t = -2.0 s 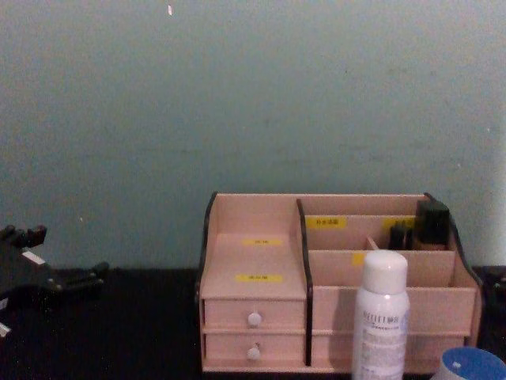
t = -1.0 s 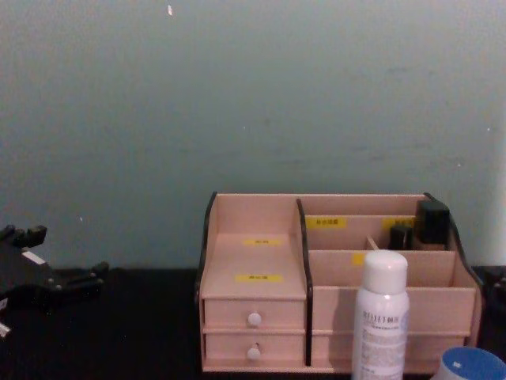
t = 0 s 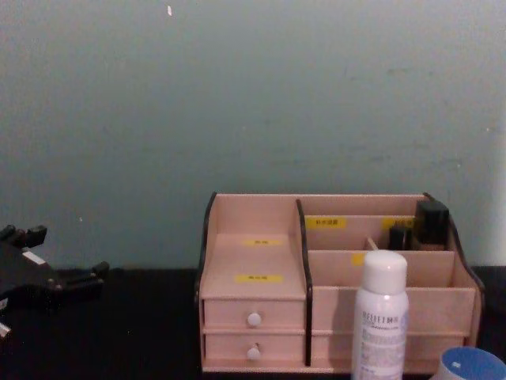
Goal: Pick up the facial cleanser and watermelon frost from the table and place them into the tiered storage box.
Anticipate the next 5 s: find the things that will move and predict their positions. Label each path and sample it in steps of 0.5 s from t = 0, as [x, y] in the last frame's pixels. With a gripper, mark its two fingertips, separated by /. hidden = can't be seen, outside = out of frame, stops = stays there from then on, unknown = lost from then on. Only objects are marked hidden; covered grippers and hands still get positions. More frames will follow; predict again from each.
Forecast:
white spray bottle: [381, 336] [381, 336] [381, 336] [381, 336] [381, 336] [381, 336] [381, 336] [381, 336] [381, 336] [384, 311] [388, 279]
robot's right gripper: outside [474, 293]/outside [419, 328]/[459, 277] [390, 341]/[430, 296] [374, 334]/[415, 294] [357, 336]/[398, 299] [354, 338]/[395, 302] [355, 336]/[394, 302] [361, 329]/[386, 307] [361, 329]/[386, 307] [368, 296]/[391, 275]

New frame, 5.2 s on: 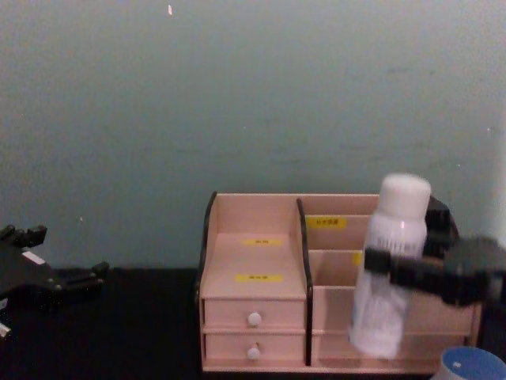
white spray bottle: [390, 267] [382, 233] [375, 200] [367, 174] [360, 182] [357, 198] [355, 219] [354, 223] [353, 227] stops
robot's right gripper: [372, 255]/[394, 238] [370, 165]/[396, 154] [359, 158]/[385, 149] [349, 168]/[375, 157] [343, 173]/[369, 163] [341, 190]/[366, 180] [339, 211]/[364, 201] [340, 219]/[365, 209] [340, 218]/[365, 209] [333, 222]/[374, 206] [332, 213]/[374, 195]

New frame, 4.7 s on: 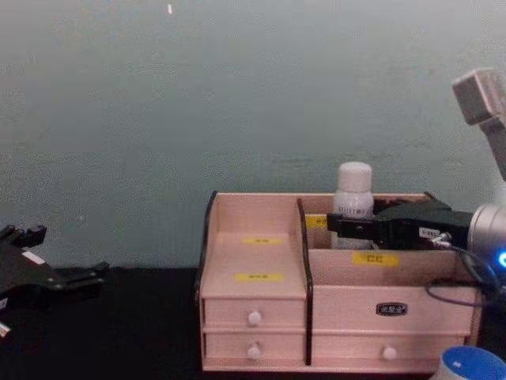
robot's right gripper: [333, 222]/[374, 205] [339, 202]/[382, 184] [399, 180]/[441, 160] [462, 225]/[500, 200] [488, 313]/outside [479, 357]/outside [467, 376]/[503, 340] outside/[496, 350] outside/[494, 355] stops

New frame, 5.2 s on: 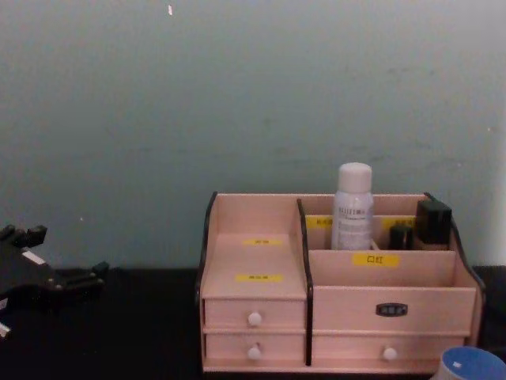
frosted jar with blue lid: [468, 378] [467, 378] [466, 378] [454, 365] [432, 343] [385, 297] [337, 264] [296, 242] [276, 240] [269, 244] [262, 248]
robot's right gripper: outside/[495, 358] outside/[488, 362] outside/[488, 363] [462, 374]/[487, 350] [436, 343]/[455, 316] [385, 291]/[405, 266] [333, 257]/[354, 233] [292, 235]/[315, 214] [270, 232]/[294, 212] [257, 230]/[283, 213] [250, 239]/[275, 222]

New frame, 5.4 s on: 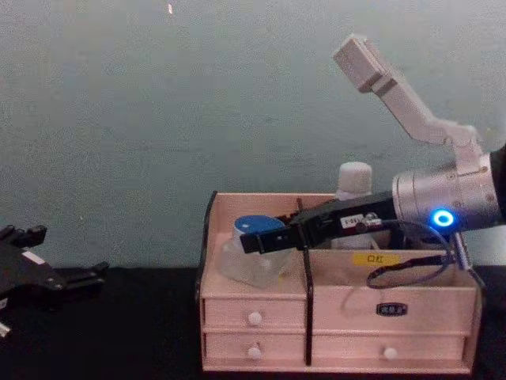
robot's right gripper: [247, 244]/[273, 227] [247, 243]/[273, 227] [246, 246]/[276, 227] [244, 248]/[280, 225] [253, 220]/[289, 197] [330, 237]/[359, 211] outside outside outside stops

